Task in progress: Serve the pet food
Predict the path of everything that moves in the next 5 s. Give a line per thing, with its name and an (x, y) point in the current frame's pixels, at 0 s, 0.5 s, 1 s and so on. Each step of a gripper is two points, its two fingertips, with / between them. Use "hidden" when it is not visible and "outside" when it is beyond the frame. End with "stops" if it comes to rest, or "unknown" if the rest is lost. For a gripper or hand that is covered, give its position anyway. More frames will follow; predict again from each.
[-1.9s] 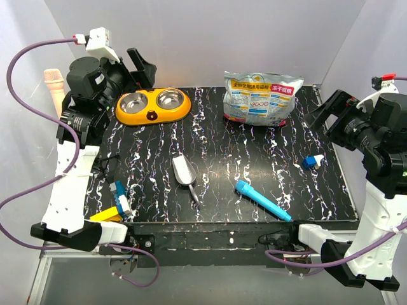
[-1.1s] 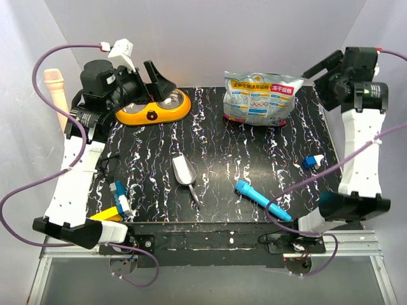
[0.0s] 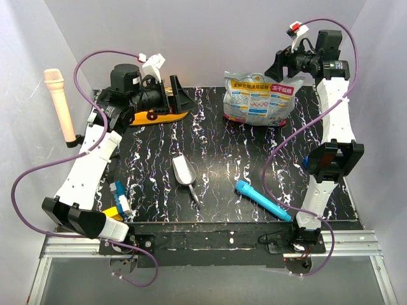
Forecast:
pet food bag: (261, 99) (261, 99) (261, 99) (260, 100) (259, 101) (253, 111) (247, 122) (246, 126) (246, 131) (238, 145) (235, 150)
robot's left gripper: (181, 106)/(198, 105) (182, 108)/(199, 107) (182, 108)/(200, 107) (183, 109)/(201, 108) (184, 109)/(201, 108) (180, 114)/(198, 105) (205, 146)/(210, 123) (223, 138)/(226, 114) (229, 129)/(232, 117) (215, 139)/(215, 138) (208, 146)/(208, 145)
robot's right gripper: (265, 73)/(280, 63) (266, 78)/(276, 70) (267, 78)/(273, 72) (263, 80)/(267, 75) (261, 82)/(262, 81) (246, 113)/(247, 113) (244, 122)/(245, 122) (241, 125)/(242, 125) (240, 131)/(241, 130) (224, 146)/(226, 145) (221, 144)/(234, 138)

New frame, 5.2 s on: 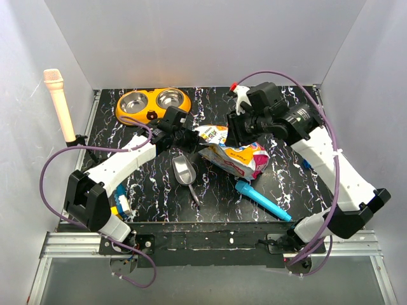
robot's left gripper: (208, 145)/(209, 144) (208, 146)/(209, 145) (208, 146)/(209, 145) (208, 147)/(208, 145) (208, 147)/(209, 146) (209, 147)/(209, 146) (210, 144)/(211, 143) (212, 142)/(212, 141) (213, 142)/(214, 141) (213, 142)/(214, 141) (209, 140)/(215, 122)
robot's right gripper: (225, 144)/(232, 141) (219, 152)/(225, 147) (222, 149)/(226, 147) (224, 153)/(226, 151) (221, 157)/(225, 154) (220, 159)/(224, 155) (223, 163)/(227, 160) (226, 155)/(231, 151) (226, 153)/(232, 146) (223, 154)/(229, 145) (227, 142)/(228, 141)

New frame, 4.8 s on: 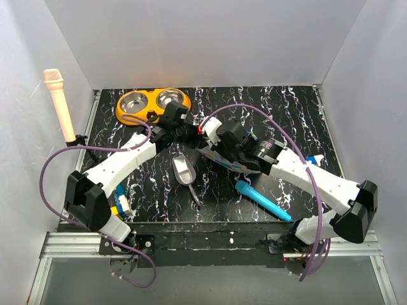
pet food bag: (231, 149) (232, 147) (234, 148) (236, 148) (237, 148) (238, 146) (239, 143) (240, 141) (238, 142) (237, 143) (238, 145)
robot's left gripper: (213, 141)/(214, 138) (195, 134)/(201, 119) (216, 164)/(225, 147) (221, 153)/(222, 152) (222, 150)/(222, 149) (222, 150)/(222, 149) (217, 140)/(218, 140) (210, 143)/(212, 142) (176, 159)/(193, 148) (177, 204)/(187, 186) (194, 205)/(200, 189)
robot's right gripper: (226, 147)/(227, 146) (231, 130)/(232, 130) (230, 133)/(231, 132) (231, 134)/(232, 133) (233, 140)/(242, 134) (229, 136)/(233, 132) (252, 111)/(254, 110) (251, 115)/(252, 114) (248, 117)/(249, 117) (247, 121)/(248, 121) (247, 123)/(248, 123)

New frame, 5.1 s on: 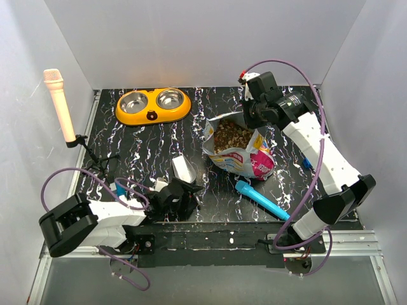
pet food bag: (238, 146) (238, 146) (240, 149) (241, 152) stops
metal scoop: (185, 175) (179, 177) (169, 171) (185, 162) (185, 159) (180, 157) (179, 157) (179, 157) (179, 157) (178, 155) (176, 149)
robot's left gripper: (196, 201)/(200, 187) (191, 194)/(192, 190) (181, 190)/(181, 186) (189, 181)/(192, 178) (185, 183)/(190, 180) (175, 185)/(187, 176) (175, 184)/(182, 173) (179, 179)/(183, 168) (183, 178)/(185, 171) (185, 177)/(187, 174) (184, 168)/(186, 165)
robot's right gripper: (247, 124)/(248, 123) (247, 125)/(248, 125) (248, 128)/(249, 128) (251, 131)/(252, 130) stops

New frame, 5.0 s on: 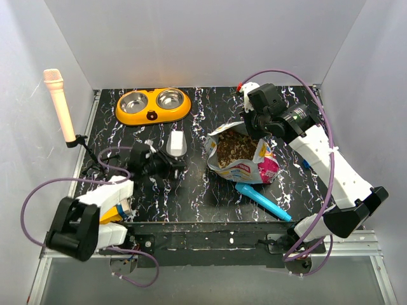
pet food bag: (242, 153) (242, 153) (240, 155) (240, 158) (238, 159) (241, 159) (244, 158) (247, 158) (250, 156) (253, 156) (254, 156)
metal scoop: (176, 149) (178, 133) (218, 162) (221, 158) (218, 158) (220, 154) (222, 151) (225, 146) (232, 141) (234, 139) (236, 139)
robot's left gripper: (184, 168)/(186, 165) (179, 157)/(181, 154) (208, 186)/(212, 183) (217, 173)/(221, 170) (217, 168)/(219, 163) (225, 164)/(228, 161) (226, 163)/(229, 160) (218, 164)/(221, 162) (221, 165)/(223, 163) (229, 162)/(230, 160) (230, 159)/(231, 156)
robot's right gripper: (250, 132)/(251, 132) (249, 127)/(250, 127) (245, 128)/(246, 127) (239, 135)/(239, 134) (237, 134)/(238, 133) (239, 136)/(240, 135) (248, 135)/(249, 134) (251, 132)/(252, 132) (259, 130)/(260, 129) (262, 131)/(263, 130) (264, 131)/(265, 130)

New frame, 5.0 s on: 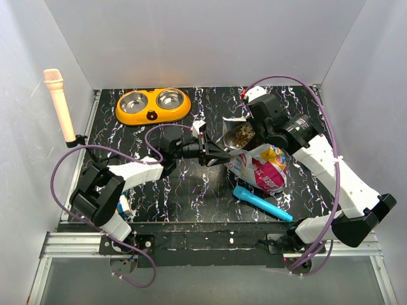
pet food bag: (254, 156) (254, 157) (254, 158) (252, 157) (251, 158) (254, 161) (256, 164) (258, 167) stops
metal scoop: (236, 139) (230, 140) (220, 143) (212, 128) (195, 97) (167, 99) stops
robot's left gripper: (230, 158)/(230, 155) (221, 160)/(221, 158) (208, 168)/(209, 166) (200, 157)/(201, 154) (198, 114)/(199, 111) (172, 115)/(173, 111) (173, 113)/(173, 110) (172, 104)/(172, 100) (176, 102)/(176, 99) (179, 99)/(178, 95) (177, 96)/(176, 92)
robot's right gripper: (265, 131)/(266, 130) (264, 131)/(265, 130) (265, 130)/(266, 130) (266, 130)/(267, 129) (265, 131)/(266, 131) (270, 136)/(271, 136) (274, 139)/(275, 139) (276, 139)/(277, 139) stops

